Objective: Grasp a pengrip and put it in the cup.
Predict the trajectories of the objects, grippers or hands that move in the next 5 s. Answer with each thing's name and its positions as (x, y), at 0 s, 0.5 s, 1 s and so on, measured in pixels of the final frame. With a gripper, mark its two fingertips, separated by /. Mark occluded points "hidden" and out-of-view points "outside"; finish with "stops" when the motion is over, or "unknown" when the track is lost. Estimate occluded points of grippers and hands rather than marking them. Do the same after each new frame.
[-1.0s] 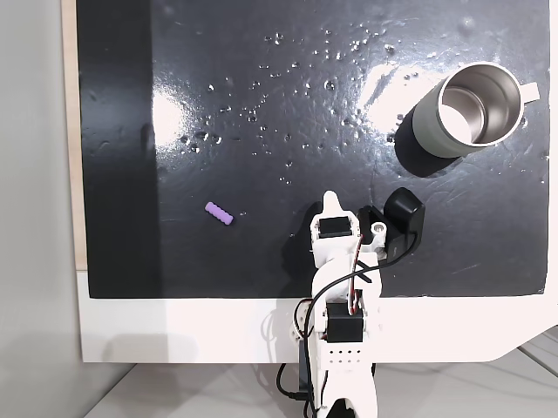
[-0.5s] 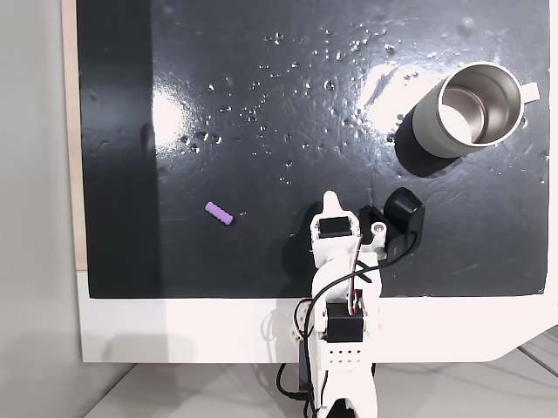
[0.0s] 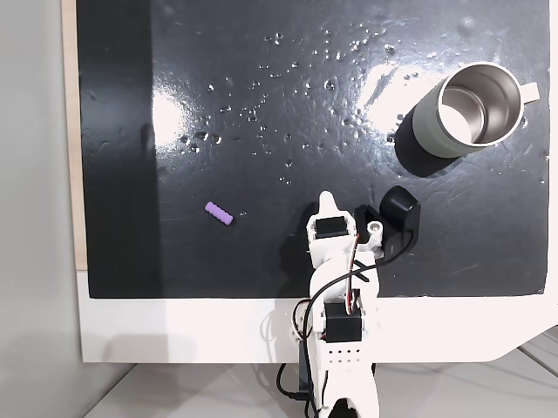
gripper: (332, 194)/(332, 194) (308, 193)/(308, 193) (275, 174)/(273, 172) (246, 179)/(231, 177) (242, 192)/(221, 198) (228, 199)/(200, 217) (224, 209)/(196, 232) (227, 209)/(208, 225) (230, 206)/(230, 207) (273, 172)/(272, 173) (376, 134)/(375, 133)

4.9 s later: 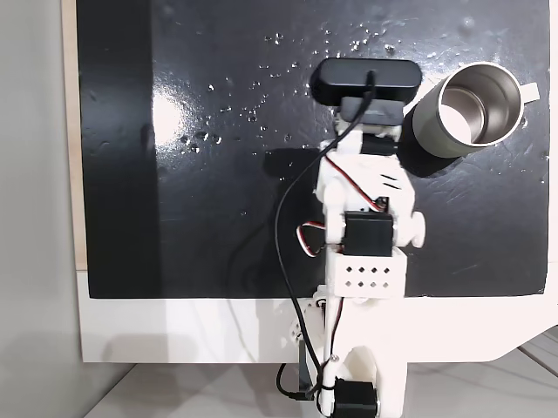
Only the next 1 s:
gripper: (351, 139)/(350, 139) (461, 109)/(460, 108) (486, 99)/(485, 98)

